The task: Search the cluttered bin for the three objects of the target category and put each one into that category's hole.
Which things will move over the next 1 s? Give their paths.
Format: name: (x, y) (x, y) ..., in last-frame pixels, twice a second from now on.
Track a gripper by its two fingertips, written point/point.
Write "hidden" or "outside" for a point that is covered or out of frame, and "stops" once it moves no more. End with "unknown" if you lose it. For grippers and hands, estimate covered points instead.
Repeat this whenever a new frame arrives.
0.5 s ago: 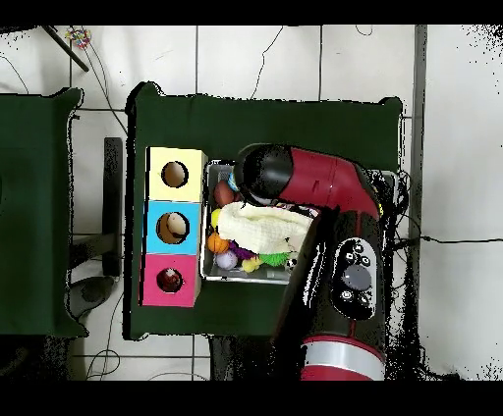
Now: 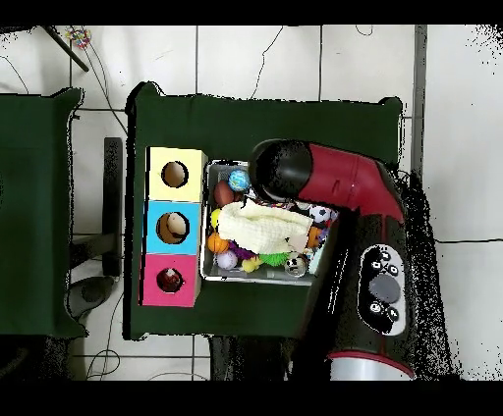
gripper: (295, 171)/(295, 171) (328, 170)/(328, 170) (366, 177)/(369, 179)

